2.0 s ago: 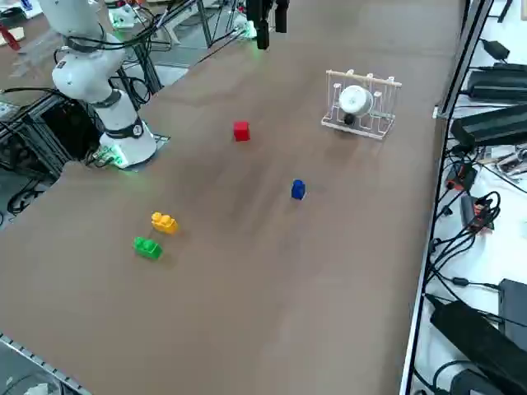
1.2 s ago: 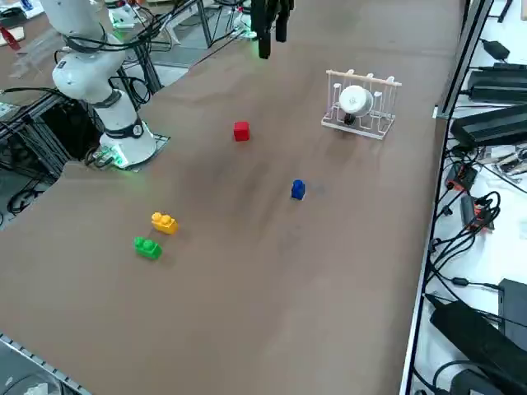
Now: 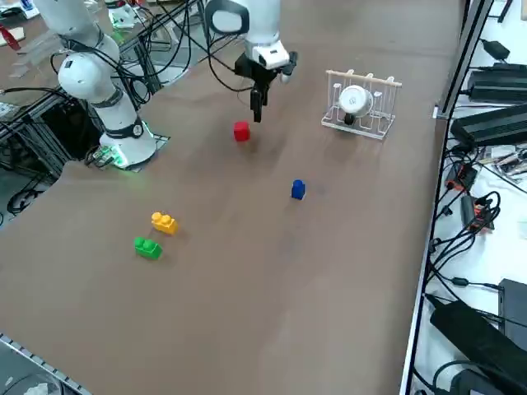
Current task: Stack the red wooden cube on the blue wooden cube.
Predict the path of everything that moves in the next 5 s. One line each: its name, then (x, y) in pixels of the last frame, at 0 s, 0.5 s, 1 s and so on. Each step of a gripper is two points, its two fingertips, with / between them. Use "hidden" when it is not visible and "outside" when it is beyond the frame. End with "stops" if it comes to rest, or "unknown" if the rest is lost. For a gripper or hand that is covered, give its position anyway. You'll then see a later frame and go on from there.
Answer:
red wooden cube: (241, 131) (241, 131) (241, 131) (242, 131) (242, 132) (243, 132) (247, 130) (261, 122) (274, 121) (285, 138) (296, 155)
gripper: (257, 121)/(264, 105) (252, 125)/(256, 110) (244, 134)/(246, 119) (240, 135)/(242, 120) (240, 137)/(242, 123) (244, 139)/(245, 128) (250, 137)/(252, 125) (267, 134)/(270, 121) (273, 126)/(280, 113) (285, 146)/(293, 132) (295, 166)/(302, 152)

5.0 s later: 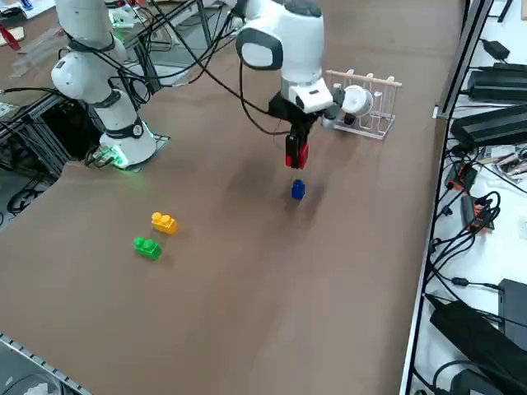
red wooden cube: (296, 155) (297, 162) (298, 168) (299, 175) stops
gripper: (295, 166)/(302, 152) (293, 186)/(300, 171) (295, 186)/(302, 170) (298, 188)/(304, 173) (297, 189)/(303, 174) (298, 187)/(304, 171) (298, 187)/(304, 171) (297, 187)/(305, 169) (297, 188)/(305, 167) (298, 187)/(307, 166) (302, 166)/(311, 145)

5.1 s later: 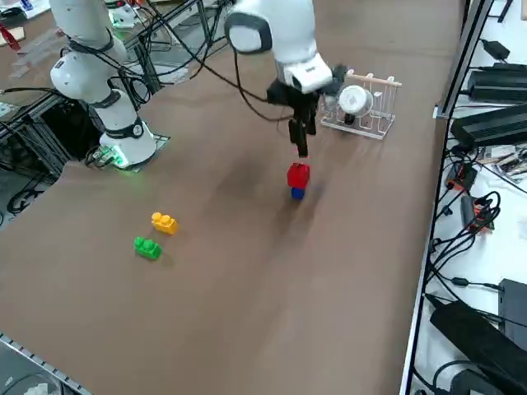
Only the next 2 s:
gripper: (303, 157)/(312, 136) (291, 94)/(302, 73) (270, 38)/(284, 19) (257, 26)/(274, 9) (258, 22)/(275, 8)

